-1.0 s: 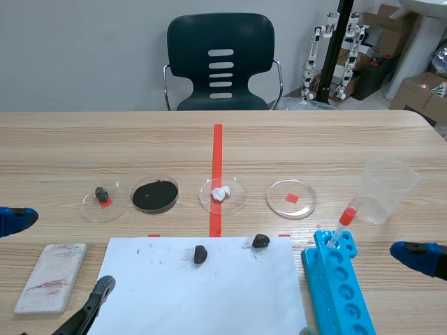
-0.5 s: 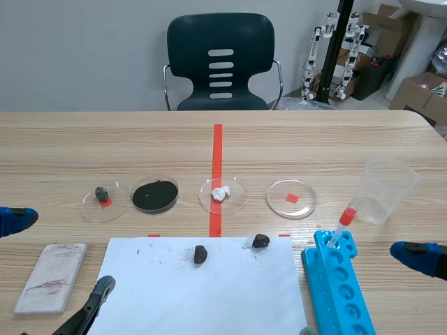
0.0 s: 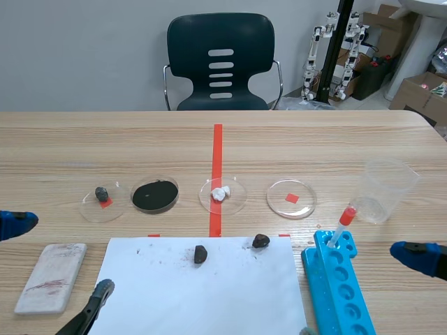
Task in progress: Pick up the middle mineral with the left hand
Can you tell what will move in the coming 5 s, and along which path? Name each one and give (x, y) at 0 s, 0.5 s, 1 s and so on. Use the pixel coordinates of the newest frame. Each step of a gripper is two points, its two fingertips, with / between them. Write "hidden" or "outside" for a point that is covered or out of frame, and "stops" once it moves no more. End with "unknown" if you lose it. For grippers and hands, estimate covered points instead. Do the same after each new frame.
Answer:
robot's left gripper: (30, 224)/(99, 277) (99, 254)/(160, 280) (151, 235)/(214, 233) (175, 238)/(232, 240) (180, 240)/(234, 241) (167, 246)/(220, 245) (167, 247)/(220, 246) (174, 252)/(220, 251) (191, 252)/(201, 252) (190, 246)/(199, 246) (143, 209)/(153, 207)

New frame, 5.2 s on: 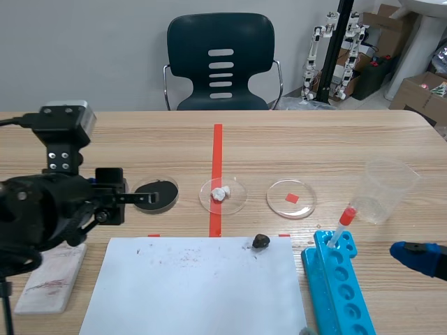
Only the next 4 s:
dark grey mineral stone: hidden (108, 174) (124, 226) (124, 225) (123, 236) (123, 242) stops
robot's left gripper: (107, 185)/(117, 185) (111, 168)/(122, 173) (122, 219)/(133, 229) (123, 216)/(133, 226) (123, 216)/(133, 226) (120, 238)/(130, 248) stops

